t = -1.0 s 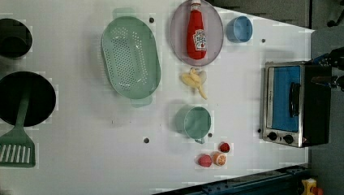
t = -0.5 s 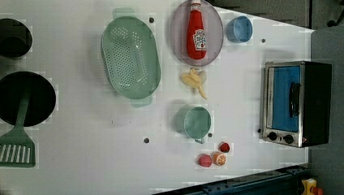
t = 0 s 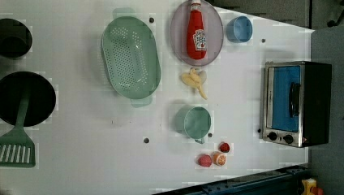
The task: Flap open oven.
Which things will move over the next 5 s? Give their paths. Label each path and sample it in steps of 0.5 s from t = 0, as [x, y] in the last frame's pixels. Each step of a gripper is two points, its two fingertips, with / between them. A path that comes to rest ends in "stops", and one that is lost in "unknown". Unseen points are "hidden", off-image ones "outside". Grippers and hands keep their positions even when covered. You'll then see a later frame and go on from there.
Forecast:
blue oven door with black handle: [286, 99] [286, 99] [286, 99] [286, 99] [286, 99] [286, 99] [286, 99] [286, 99] [283, 99] [278, 99] [264, 98]
robot gripper: outside [320, 127]/[324, 128] [322, 115]/[324, 118] [321, 110]/[323, 112] [307, 105]/[310, 107] [301, 102]/[304, 105] [296, 101]/[299, 102] [294, 101]/[296, 102] [284, 99]/[286, 101] [272, 96]/[274, 98] [249, 97]/[252, 99]

